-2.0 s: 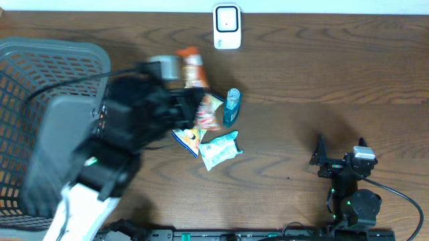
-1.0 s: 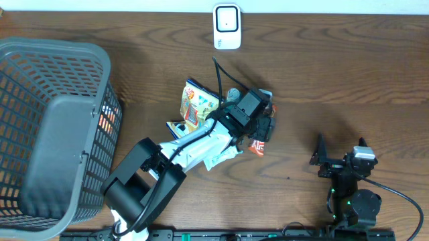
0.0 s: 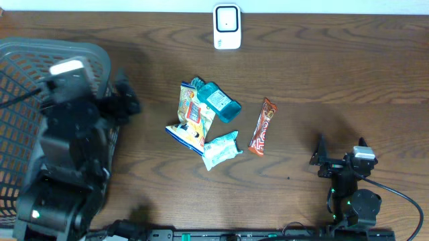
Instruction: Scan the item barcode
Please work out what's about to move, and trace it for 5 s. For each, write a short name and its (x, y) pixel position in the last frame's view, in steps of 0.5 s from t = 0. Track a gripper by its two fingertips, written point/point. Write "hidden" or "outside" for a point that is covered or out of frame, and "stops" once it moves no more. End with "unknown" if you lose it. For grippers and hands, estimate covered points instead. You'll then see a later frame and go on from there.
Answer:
small orange packet: hidden hidden hidden hidden hidden hidden hidden (108, 100) (185, 104) (242, 106) (246, 112)
robot's left gripper: (79, 82)/(128, 71) (42, 115)/(72, 87) (72, 131)/(92, 106) (87, 140)/(100, 116) (93, 144)/(104, 121) (102, 125)/(103, 124) (90, 123)/(91, 121) (79, 108)/(80, 106) (195, 110)/(196, 109) (232, 109)/(234, 109) (234, 111)/(236, 110)

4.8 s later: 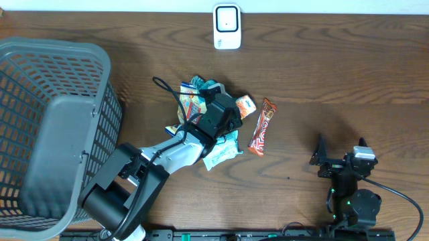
small orange packet: (243, 107) (250, 118) stops
robot's left gripper: (233, 110)/(235, 110) (241, 122)/(242, 121) (238, 125)/(246, 122) (231, 123)/(257, 118) (190, 38)/(233, 41) (129, 28)/(177, 34) (52, 71)/(119, 74) (20, 152)/(92, 158) (36, 214)/(111, 238) (20, 237)/outside outside/(74, 240)

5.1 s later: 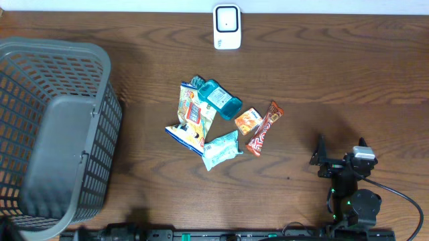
red-orange candy bar: (265, 129) (265, 129) (265, 129) (265, 129) (265, 129) (265, 129) (265, 129) (265, 129) (264, 129) (269, 133) (278, 138)
robot's left gripper: (8, 212)/(82, 220) (66, 152)/(118, 160) (121, 135)/(160, 148) (115, 138)/(150, 138) (91, 140)/(127, 131) (107, 136)/(143, 134) (114, 142)/(148, 139) stops
robot's right gripper: (321, 135)/(358, 139) (321, 133)/(353, 140) (319, 133)/(345, 140) (310, 135)/(335, 138) (297, 139)/(321, 142) (286, 141)/(308, 132) (270, 129)/(298, 127) (251, 123)/(272, 121) (257, 119)/(272, 120) (272, 138)/(275, 139) (278, 141)/(288, 139)

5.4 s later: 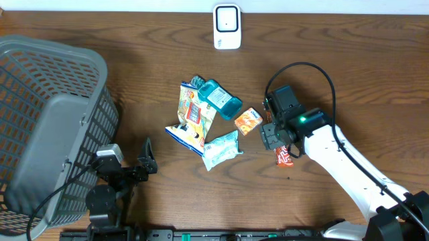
red-orange candy bar: (278, 138) (278, 138) (278, 138) (280, 138) (282, 139) (280, 142) (260, 154) (239, 161) (243, 151) (245, 145) (247, 140)
light blue wipes pack: (221, 150) (221, 150) (221, 150) (221, 150) (221, 150) (221, 150) (214, 152) (205, 156) stops
robot's right gripper: (267, 136)/(289, 129) (266, 131)/(289, 124) (260, 123)/(289, 115) (260, 123)/(281, 117) (269, 131)/(281, 126) (280, 132)/(280, 132) (241, 154)/(241, 154) (231, 155)/(231, 155) (239, 141)/(239, 141) (245, 125)/(245, 125) (245, 119)/(249, 117)

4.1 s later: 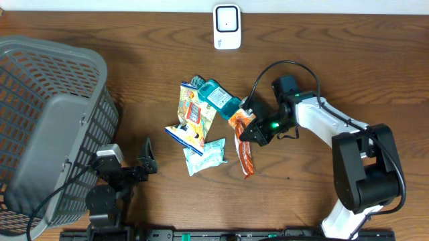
red-orange candy bar: (243, 149) (245, 144) (247, 139) (249, 134) (251, 135) (251, 135) (249, 138) (246, 143) (245, 149) (247, 150) (251, 145)
robot's right gripper: (241, 138)/(241, 138) (246, 123)/(246, 123) (241, 119)/(248, 116) (234, 126)/(252, 119) (242, 126)/(263, 119) (246, 136)/(263, 129) (239, 139)/(249, 136) (239, 144)/(245, 146) (244, 149)/(244, 149) (249, 153)/(249, 153) (249, 145)/(249, 145)

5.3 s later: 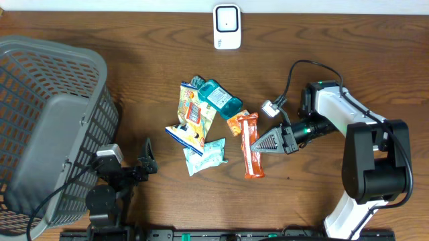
red-orange candy bar: (251, 145) (251, 144) (250, 143) (250, 143) (249, 140) (246, 119) (229, 99) (231, 90) (232, 89) (231, 89) hidden
robot's right gripper: (251, 148)/(251, 148) (251, 146)/(251, 146) (250, 146)/(250, 146) (250, 146)/(250, 146) (250, 145)/(250, 145) (247, 127)/(247, 127) (230, 81)/(230, 81) (221, 93)/(232, 80) (245, 86)/(256, 67) (245, 94)/(253, 74) (236, 90)/(237, 88)

